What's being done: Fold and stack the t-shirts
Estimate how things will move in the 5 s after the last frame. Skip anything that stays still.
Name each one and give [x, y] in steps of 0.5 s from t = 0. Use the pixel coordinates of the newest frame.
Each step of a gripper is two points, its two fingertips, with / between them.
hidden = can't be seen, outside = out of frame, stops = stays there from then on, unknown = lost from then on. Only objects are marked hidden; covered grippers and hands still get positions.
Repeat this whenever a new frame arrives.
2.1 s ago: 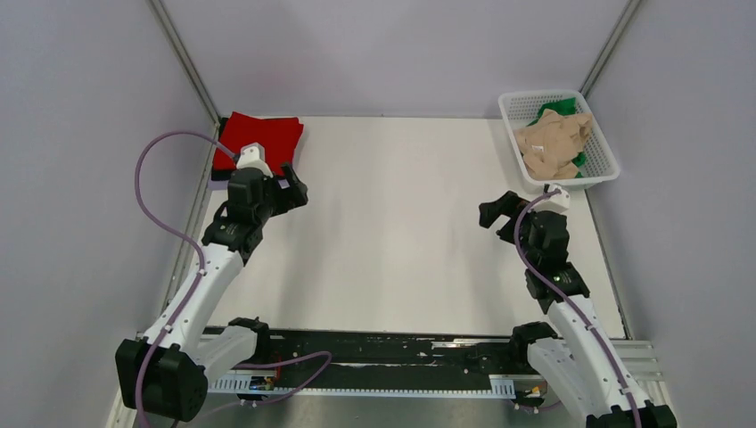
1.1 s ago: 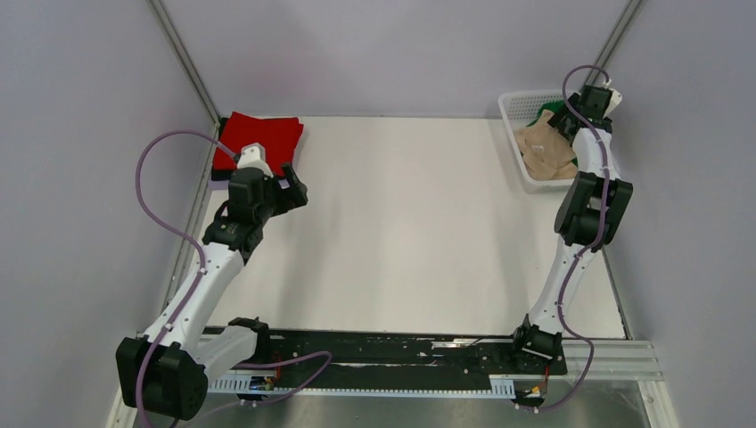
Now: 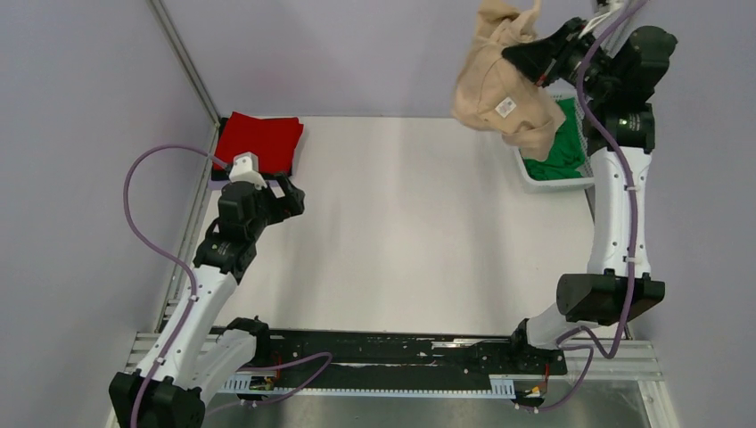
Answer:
beige t-shirt: [506, 83] [400, 250] [399, 251] [399, 251] [399, 250] [397, 227] [393, 159] [399, 214] [407, 239] stops
robot's left gripper: [270, 201]/[301, 192] [275, 209]/[305, 199] [313, 243]/[337, 234] [343, 223]/[366, 217] [368, 220]/[376, 219] [362, 196]/[362, 196] [303, 109]/[303, 109] [212, 128]/[212, 128] [247, 196]/[279, 183] [295, 192]/[324, 181] [346, 228]/[371, 222]
robot's right gripper: [507, 49]/[508, 49] [402, 205]/[419, 192] [464, 202]/[493, 213] [461, 226]/[488, 239] [456, 235]/[472, 242] [474, 208]/[475, 209] [511, 133]/[512, 133] [560, 134]/[561, 133] [488, 162]/[519, 172] [456, 188]/[489, 197] [434, 249]/[464, 258]

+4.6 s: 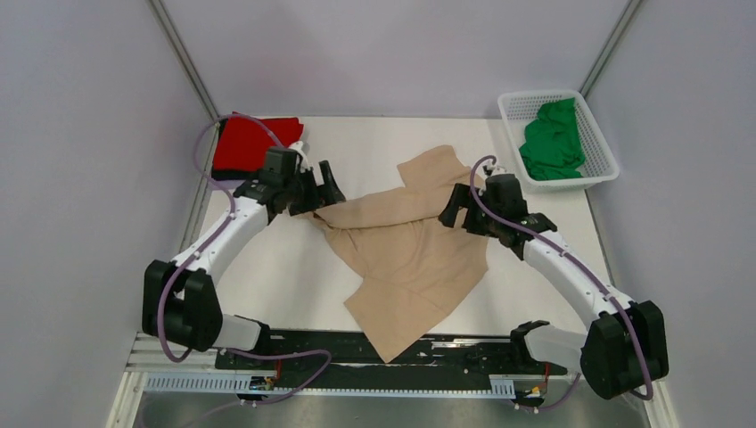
beige t-shirt: [411, 242] [411, 240] [410, 234] [409, 225] [416, 221] [424, 219] [424, 219] [424, 219] [424, 219] [421, 220] [416, 223]
robot's left gripper: [317, 207]/[344, 198] [347, 232]/[372, 225] [355, 193]/[380, 185] [370, 157]/[393, 151] [367, 170]/[390, 165] [323, 184]/[353, 179] [304, 194]/[323, 187] [310, 196]/[318, 193] [312, 199]/[312, 199] [295, 232]/[295, 232] [277, 276]/[307, 260]
robot's right gripper: [441, 217]/[472, 224] [434, 250]/[464, 259] [435, 247]/[465, 258] [440, 242]/[469, 253] [470, 213]/[497, 231] [467, 205]/[497, 221] [465, 237]/[496, 252] [467, 239]/[498, 253] [465, 244]/[497, 257] [457, 263]/[491, 271] [457, 261]/[492, 270]

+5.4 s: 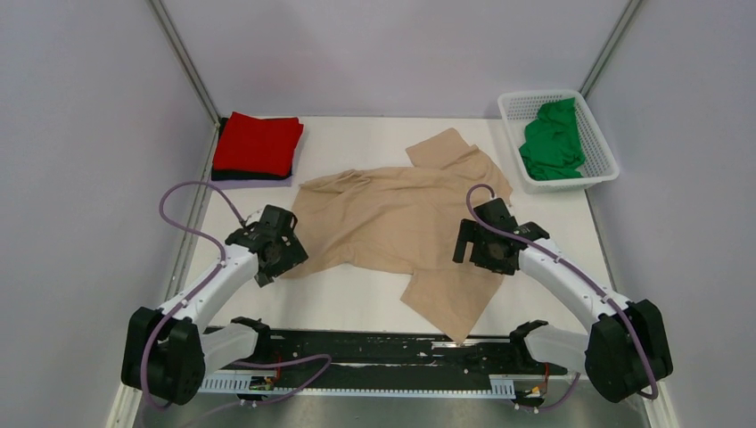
beige t-shirt: [412, 226] [412, 226] [412, 226] [412, 226] [412, 220] [409, 193] [410, 152] [425, 197] [400, 245] [394, 274] [393, 275]
robot's left gripper: [273, 278]/[300, 261] [287, 271]/[296, 264] [295, 259]/[295, 259] [289, 259]/[289, 259] [287, 260]/[287, 260] [292, 190]/[292, 190] [248, 99]/[248, 99] [172, 91]/[172, 91] [259, 114]/[259, 114] [279, 166]/[305, 150] [303, 193]/[329, 179]
robot's right gripper: [457, 260]/[492, 269] [458, 260]/[492, 269] [457, 269]/[493, 276] [437, 325]/[466, 324] [449, 319]/[452, 320] [502, 205]/[503, 206] [590, 114]/[591, 114] [672, 108]/[673, 108] [539, 113]/[541, 113] [468, 157]/[501, 161] [452, 183]/[482, 193]

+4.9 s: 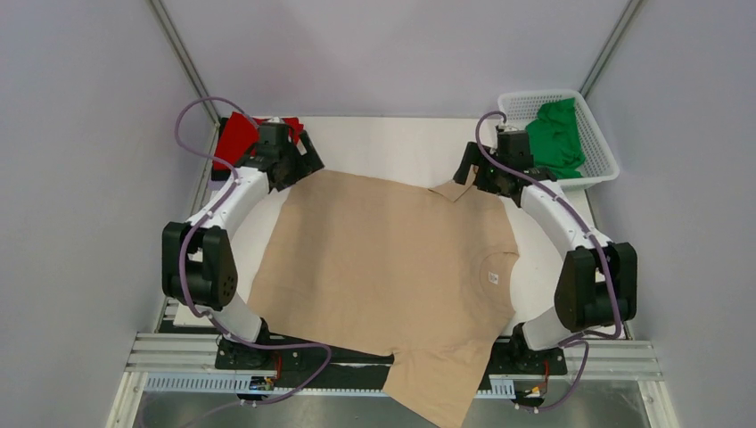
beige t-shirt: [393, 275] [393, 275] [393, 274] [393, 274] [393, 274] [399, 251] [406, 225] [408, 219] stops
robot's left gripper: [297, 180]/[324, 166] [306, 221]/[332, 207] [299, 224]/[326, 211] [298, 216]/[326, 203] [305, 209]/[332, 197] [309, 204]/[335, 192] [313, 178]/[338, 166] [288, 194]/[316, 181] [274, 287]/[300, 269] [284, 288]/[295, 278] [292, 277]/[292, 277]
robot's right gripper: [456, 177]/[487, 186] [440, 191]/[467, 202] [424, 156]/[449, 166] [429, 144]/[455, 154] [450, 221]/[480, 234] [455, 189]/[482, 203] [457, 151]/[483, 163] [469, 159]/[500, 171] [474, 211]/[504, 228] [474, 213]/[504, 229] [445, 268]/[476, 275]

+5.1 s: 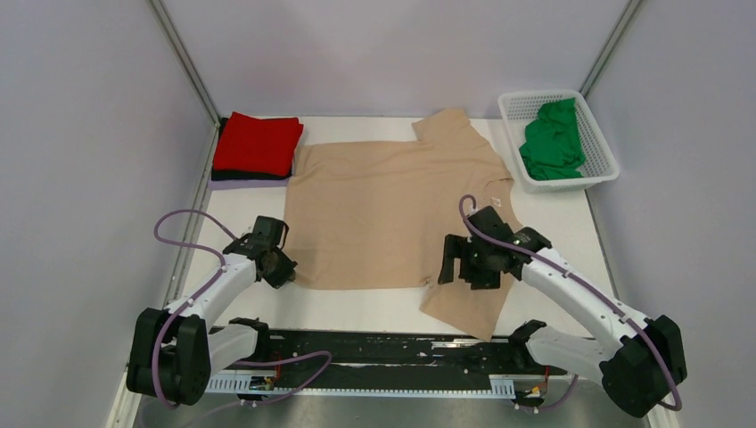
beige t-shirt: [408, 219] [408, 219] [408, 218] [407, 214] [406, 203] [408, 192] [408, 190] [408, 190] [409, 195] [410, 240] [409, 246]
robot's left gripper: [291, 277]/[291, 277] [290, 278]/[290, 278] [289, 279]/[289, 279] [291, 266]/[291, 266] [298, 233]/[298, 233] [293, 214]/[293, 214] [283, 212]/[305, 192] [291, 205]/[315, 185] [304, 219]/[327, 202] [300, 257]/[325, 239] [292, 256]/[319, 238]
robot's right gripper: [441, 281]/[471, 286] [456, 333]/[475, 340] [465, 324]/[466, 324] [468, 297]/[469, 297] [480, 237]/[481, 237] [482, 188]/[483, 188] [461, 157]/[482, 165] [451, 190]/[480, 202] [457, 218]/[485, 233] [466, 272]/[496, 293] [463, 255]/[492, 274]

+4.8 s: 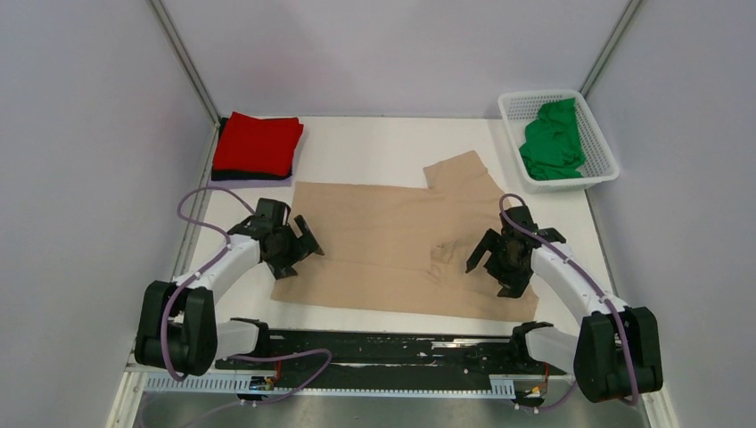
robot's left gripper: [297, 272]/[322, 253] [290, 215]/[317, 198] [289, 192]/[311, 178] [293, 185]/[303, 179] [295, 186]/[300, 183] [308, 186]/[308, 186] [302, 188]/[302, 188] [300, 179]/[300, 179] [301, 185]/[301, 185] [302, 187]/[302, 187] [296, 195]/[296, 195]
robot's right gripper: [468, 271]/[498, 292] [437, 240]/[463, 256] [419, 193]/[445, 206] [444, 184]/[470, 198] [450, 176]/[477, 191] [453, 177]/[480, 192] [459, 161]/[486, 175] [456, 147]/[483, 156] [453, 147]/[476, 152] [468, 159]/[468, 159] [475, 174]/[476, 174]

